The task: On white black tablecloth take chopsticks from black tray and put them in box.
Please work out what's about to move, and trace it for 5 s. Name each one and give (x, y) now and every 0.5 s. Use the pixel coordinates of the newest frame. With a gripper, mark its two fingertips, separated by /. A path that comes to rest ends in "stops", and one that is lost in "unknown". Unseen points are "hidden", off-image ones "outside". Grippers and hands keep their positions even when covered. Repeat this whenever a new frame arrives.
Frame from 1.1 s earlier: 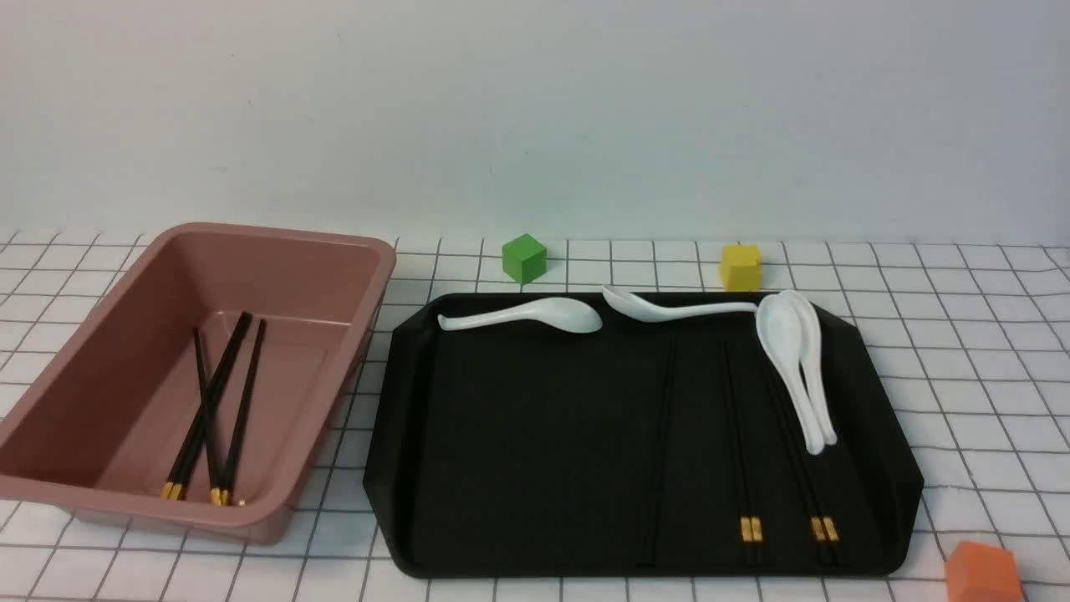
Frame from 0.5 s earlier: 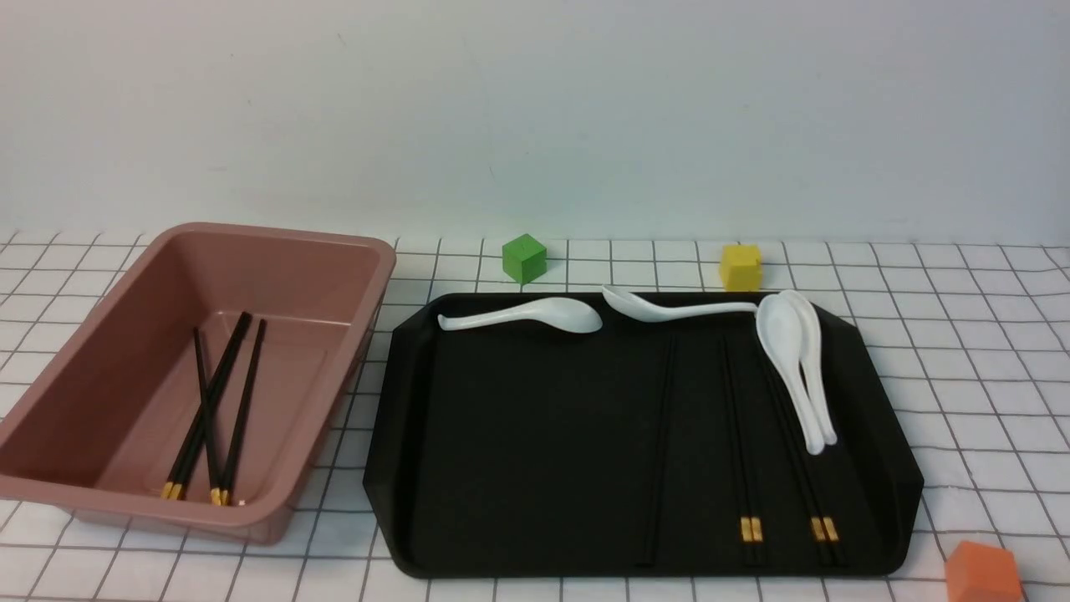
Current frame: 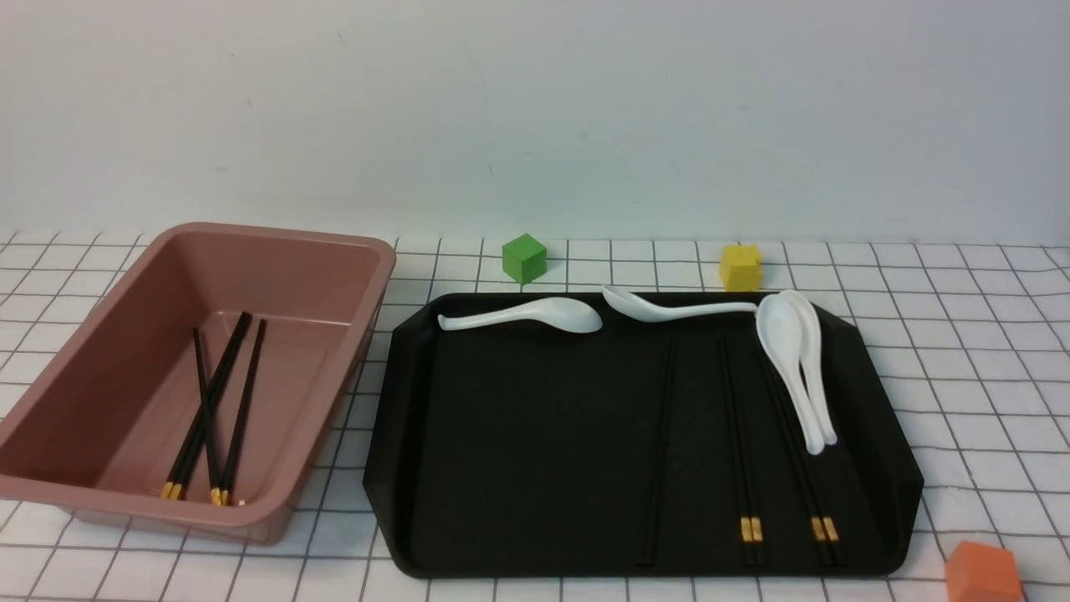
pair of plain black chopsticks: (660, 453) (660, 453) (660, 453) (660, 453) (660, 453) (660, 453) (663, 453) (578, 352) (406, 212) (214, 364) (257, 407)
robot's right gripper: outside outside outside outside (772, 558)/(780, 558) (652, 465)/(698, 467) (647, 485)/(675, 485) (672, 462)/(687, 462) (382, 226)/(398, 230) (213, 360)/(249, 356) (509, 81)/(509, 81)

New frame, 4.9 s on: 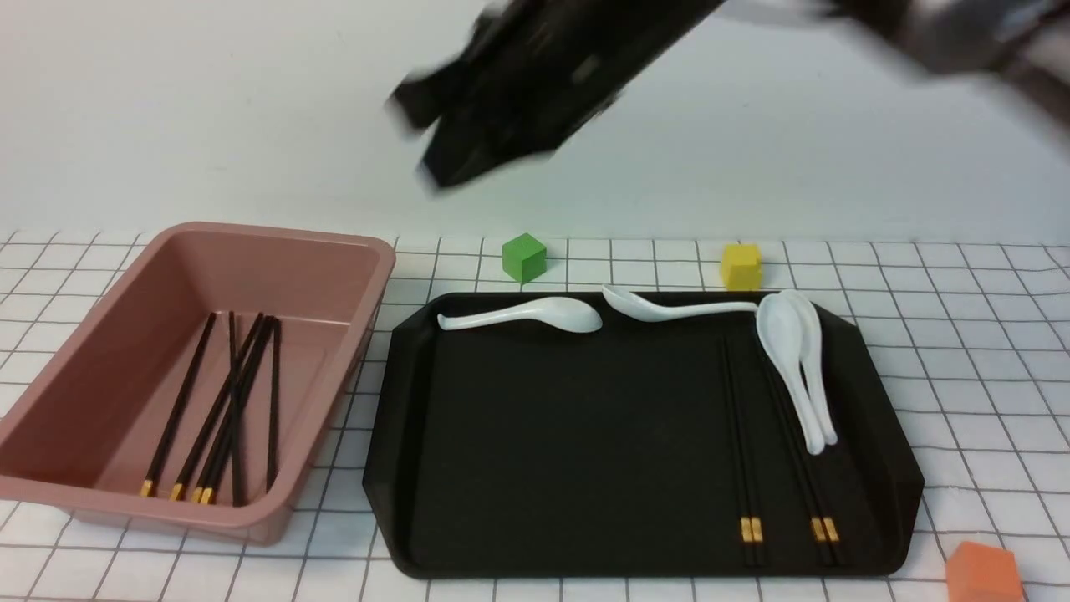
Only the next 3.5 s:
robot's right gripper: (446, 159)/(446, 159) outside outside outside outside outside outside outside

